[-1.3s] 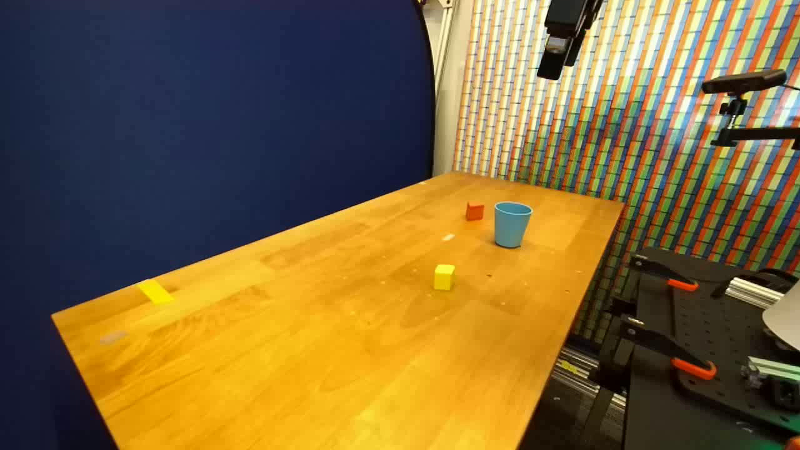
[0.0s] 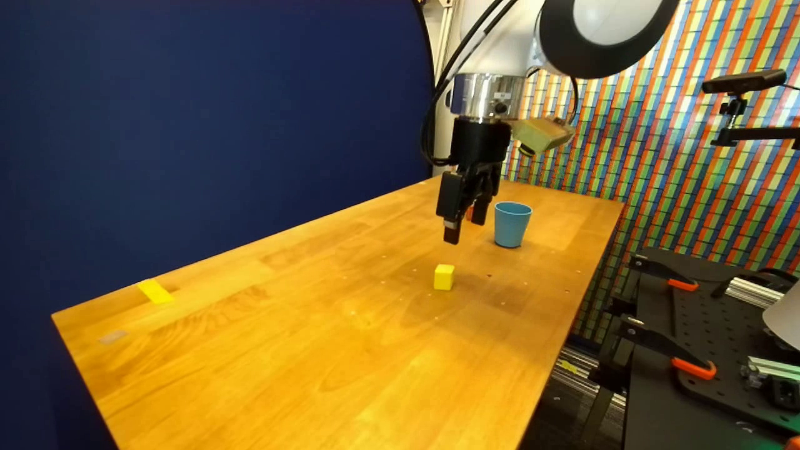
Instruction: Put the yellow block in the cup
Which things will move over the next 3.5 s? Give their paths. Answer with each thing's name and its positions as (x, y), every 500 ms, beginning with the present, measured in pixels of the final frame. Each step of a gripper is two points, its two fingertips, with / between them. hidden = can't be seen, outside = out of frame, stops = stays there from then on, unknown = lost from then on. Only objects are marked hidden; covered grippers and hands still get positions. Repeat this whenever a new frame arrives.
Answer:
yellow block: (444, 278) (444, 278) (439, 276) (435, 278) (456, 244) (513, 197) (543, 171) (542, 165)
gripper: (475, 223)/(452, 241) (453, 264)/(427, 285) (451, 262)/(420, 282) (449, 280)/(429, 293) (456, 258)/(442, 263) (527, 200)/(511, 205) (556, 174)/(539, 178) (543, 177)/(527, 181)

